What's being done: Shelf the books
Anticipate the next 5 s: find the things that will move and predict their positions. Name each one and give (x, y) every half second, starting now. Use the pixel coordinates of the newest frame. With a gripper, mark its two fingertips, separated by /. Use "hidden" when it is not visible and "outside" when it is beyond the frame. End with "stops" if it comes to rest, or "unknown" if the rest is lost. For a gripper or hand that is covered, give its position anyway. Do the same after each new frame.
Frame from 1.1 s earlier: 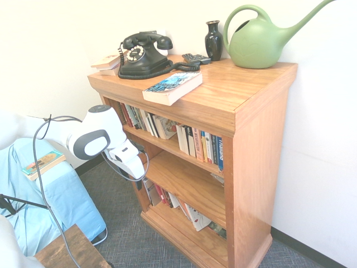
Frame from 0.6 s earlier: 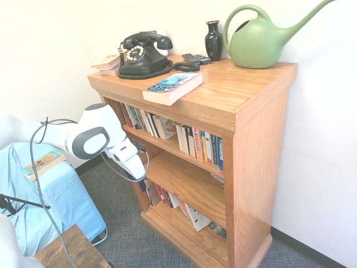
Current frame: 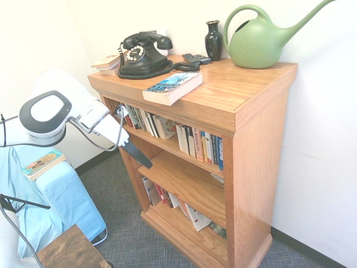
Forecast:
blue paperback book: (172, 87) (172, 87) (172, 87) (172, 87) (172, 87) (173, 87) (174, 87) (174, 87) (170, 90) (148, 104) (126, 118)
gripper: (146, 161)/(142, 160) (149, 124)/(150, 134) (141, 113)/(146, 129) (143, 103)/(151, 122) (145, 91)/(154, 112) (153, 87)/(162, 107) (159, 85)/(168, 105) (159, 86)/(168, 104) (162, 90)/(166, 99) (151, 95)/(154, 100) (108, 136)/(109, 136)

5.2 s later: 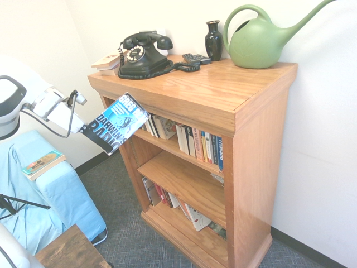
blue paperback book: (118, 123) (133, 137) (148, 150) (155, 145) (163, 141) (164, 137) (166, 134) (167, 131) stops
gripper: (106, 157)/(105, 156) (117, 174)/(116, 172) (139, 169)/(137, 167) (148, 160)/(146, 158) (154, 155)/(152, 153) (152, 146)/(150, 145) (158, 144)/(156, 143) (157, 138)/(155, 137) (162, 136)/(160, 135) stops

